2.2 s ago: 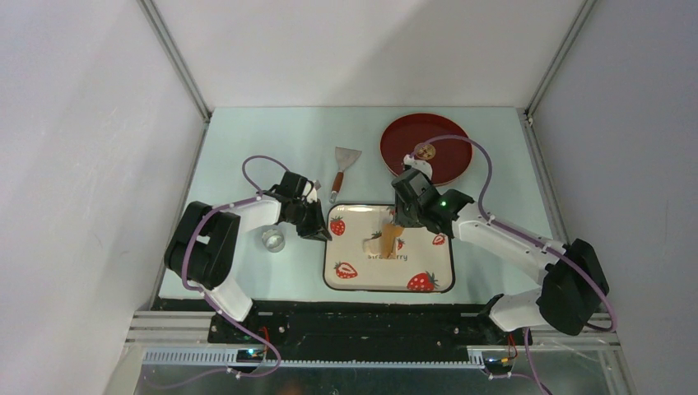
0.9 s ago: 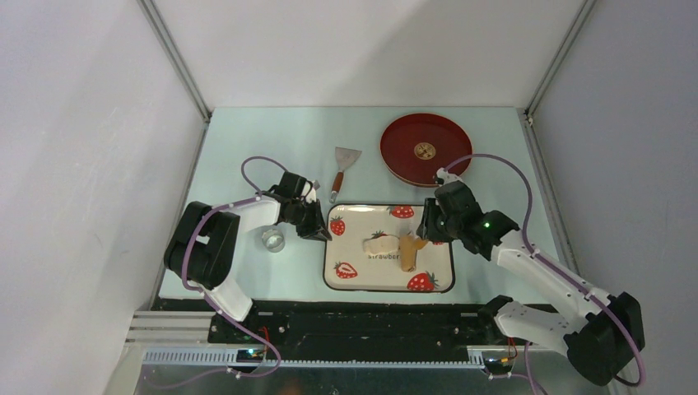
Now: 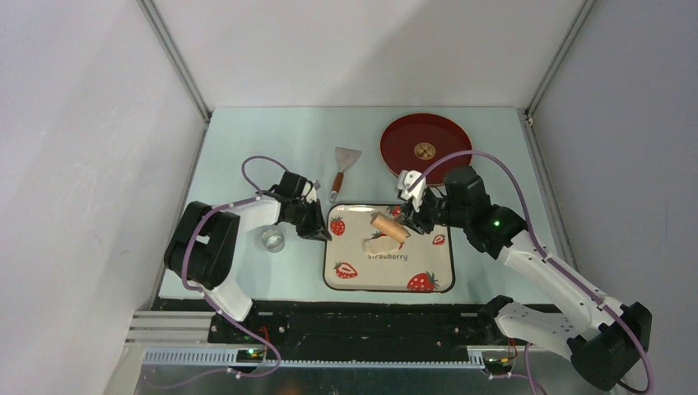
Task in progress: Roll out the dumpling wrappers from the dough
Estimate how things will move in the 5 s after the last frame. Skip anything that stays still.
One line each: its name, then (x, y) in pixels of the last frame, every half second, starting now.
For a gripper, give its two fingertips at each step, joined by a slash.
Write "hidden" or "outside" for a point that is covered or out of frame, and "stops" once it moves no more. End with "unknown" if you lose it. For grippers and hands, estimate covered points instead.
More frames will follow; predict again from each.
wooden dough roller: (396, 224) (388, 234) (385, 238) (385, 238) (385, 239) (385, 240) stops
robot's right gripper: (396, 218)/(399, 209) (384, 229)/(382, 219) (382, 237)/(379, 228) (378, 237)/(375, 228) (378, 239)/(374, 230) (377, 239)/(374, 230) (373, 241)/(371, 232) (373, 245)/(371, 236) (374, 246)/(372, 237) (376, 245)/(374, 236) (379, 249)/(377, 239)

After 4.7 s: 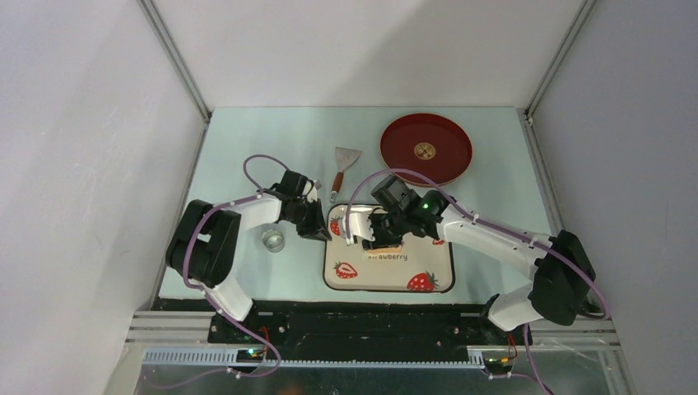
wooden dough roller: (384, 242) (385, 247) (396, 265) (391, 245) (382, 240) (376, 241) (373, 241) (374, 247) (374, 237) (375, 227) (377, 234)
robot's right gripper: (376, 246)/(374, 237) (381, 251)/(378, 242) (387, 266)/(384, 257) (389, 243)/(388, 234) (373, 240)/(371, 231) (366, 239)/(364, 231) (365, 242)/(362, 234) (364, 252)/(361, 243) (369, 239)/(367, 230) (368, 228)/(365, 219) (368, 234)/(365, 225)

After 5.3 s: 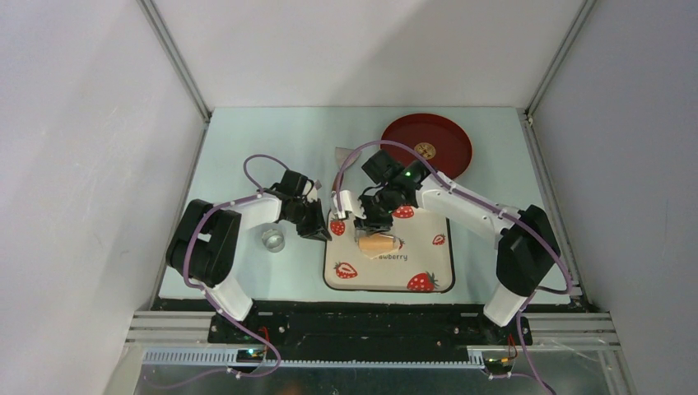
wooden dough roller: (376, 235) (375, 229) (374, 214) (390, 226) (395, 236) (395, 243) (396, 238) (397, 225) stops
robot's right gripper: (367, 234)/(365, 225) (367, 228)/(365, 220) (366, 213)/(365, 205) (382, 224)/(381, 215) (385, 236)/(384, 227) (385, 243)/(384, 234) (385, 247)/(385, 238) (388, 220)/(388, 211) (387, 234)/(386, 225) (382, 229)/(382, 220) (382, 210)/(384, 202)

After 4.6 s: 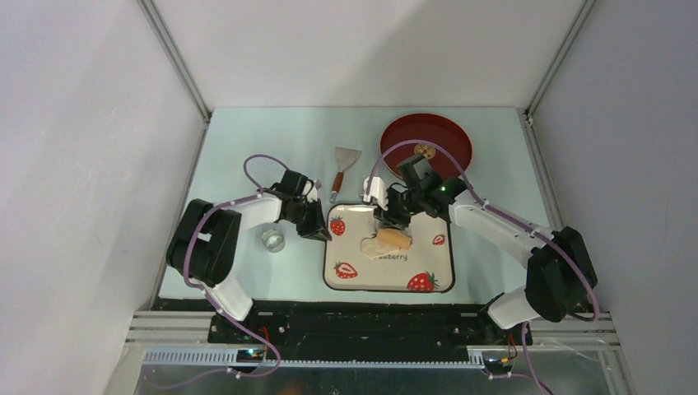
wooden dough roller: (395, 229) (398, 228) (395, 231) (388, 236) (384, 239) (384, 237) (391, 235) (398, 228) (394, 229) (392, 230) (399, 226)
robot's right gripper: (381, 226)/(382, 217) (385, 211)/(387, 202) (380, 229)/(380, 220) (371, 240)/(370, 231) (372, 238)/(371, 229) (371, 236)/(370, 228) (373, 234)/(373, 225) (385, 217)/(386, 208) (379, 227)/(379, 218) (375, 224)/(376, 216) (381, 216)/(382, 208)

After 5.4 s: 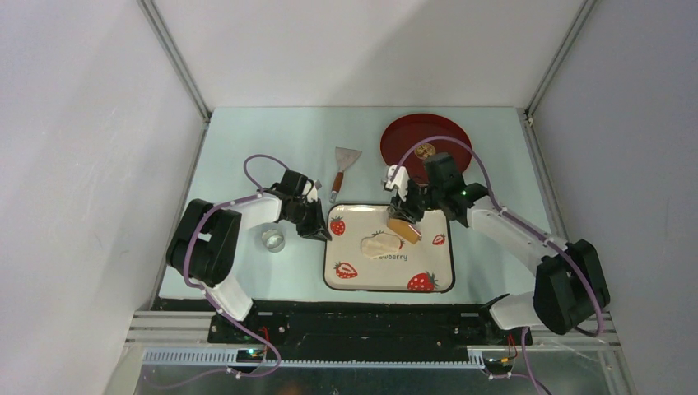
wooden dough roller: (406, 223) (397, 230) (396, 238) (396, 244) (397, 250) (401, 237) (428, 211) (457, 206) (481, 217) (481, 225) (481, 226)
robot's left gripper: (329, 240)/(329, 239) (329, 240)/(329, 239) (329, 240)/(329, 239) (329, 240)/(329, 239) (329, 240)/(329, 239) (329, 239)/(329, 239) (328, 239)/(329, 239) (309, 232)/(332, 228) (300, 209)/(324, 203) (281, 207)/(303, 196) (249, 234)/(273, 219)
robot's right gripper: (390, 214)/(392, 206) (378, 226)/(379, 217) (375, 233)/(375, 224) (376, 241)/(377, 231) (378, 249)/(379, 240) (386, 230)/(388, 221) (408, 200)/(413, 193) (481, 181)/(488, 183) (499, 199)/(505, 203) (510, 203)/(530, 225) (505, 199)/(529, 221)

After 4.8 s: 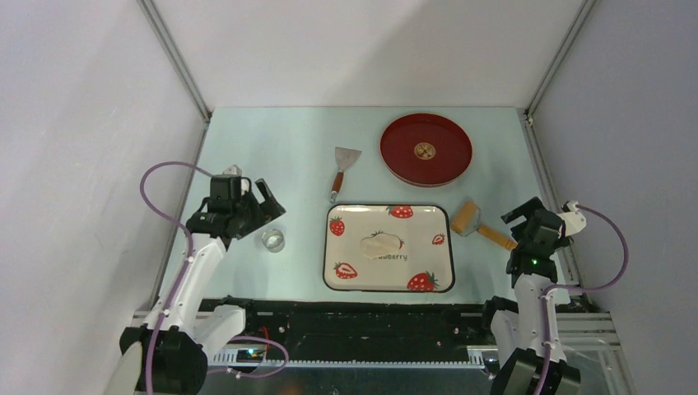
metal ring cutter: (273, 240) (273, 240) (273, 240) (280, 237) (316, 220) (360, 214) (382, 233) (384, 240) stops
robot's left gripper: (257, 225)/(282, 210) (255, 241)/(269, 232) (263, 250)/(270, 246) (267, 245)/(267, 245) (308, 219)/(308, 219) (366, 219)/(366, 219) (375, 234)/(375, 234) (376, 239)/(376, 239) stops
robot's right gripper: (515, 211)/(536, 236) (489, 179)/(514, 197) (482, 188)/(505, 208) (472, 189)/(495, 208) (444, 196)/(469, 210) (441, 204)/(463, 217) (439, 208)/(461, 222) (439, 211)/(461, 224) (437, 213)/(459, 226) stops

